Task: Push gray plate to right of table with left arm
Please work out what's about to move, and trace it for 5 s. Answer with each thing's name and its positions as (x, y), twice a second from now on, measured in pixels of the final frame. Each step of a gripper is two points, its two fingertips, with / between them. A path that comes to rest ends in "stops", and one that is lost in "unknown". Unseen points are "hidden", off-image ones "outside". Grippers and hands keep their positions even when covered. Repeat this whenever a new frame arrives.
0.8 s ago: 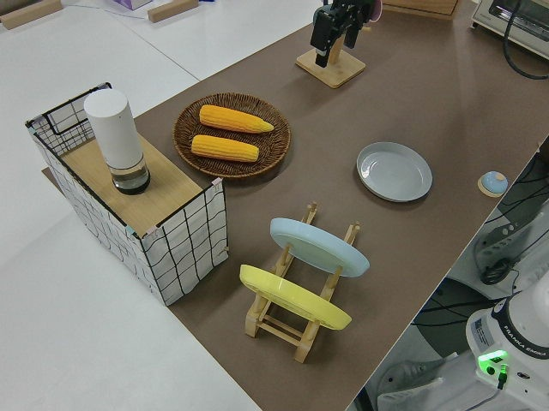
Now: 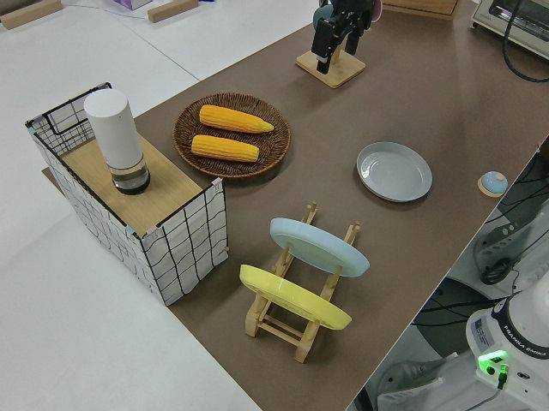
gray plate: (395, 172) (395, 172) (395, 172) (395, 172) (395, 172) (395, 172) (395, 172) (395, 172) (395, 172) (398, 168) (402, 164)
black robot gripper: (323, 72)/(350, 53) (326, 85)/(353, 66) (331, 103)/(357, 84) (336, 122)/(362, 103) (340, 144)/(365, 125) (346, 164)/(370, 145) (352, 183)/(376, 165) (359, 192)/(376, 178) (365, 193)/(371, 186) (372, 187)/(377, 181) (379, 182)/(383, 176)

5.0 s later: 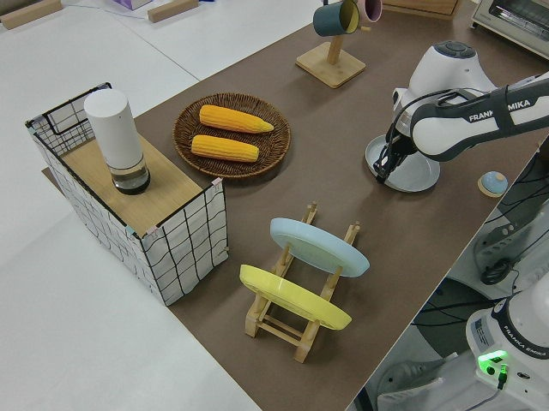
gray plate: (402, 164) (415, 153) (428, 139) (440, 122) (448, 110) (454, 103) (456, 98) stops
black robot gripper: (379, 182)/(383, 176) (395, 172)/(399, 167) (410, 158)/(414, 153) (427, 141)/(430, 136) (438, 130)/(441, 125) (445, 122)/(448, 117) (445, 122)/(453, 110) (439, 118)/(452, 99) (427, 95)/(441, 77) (414, 80)/(428, 63) (377, 69)/(398, 53)

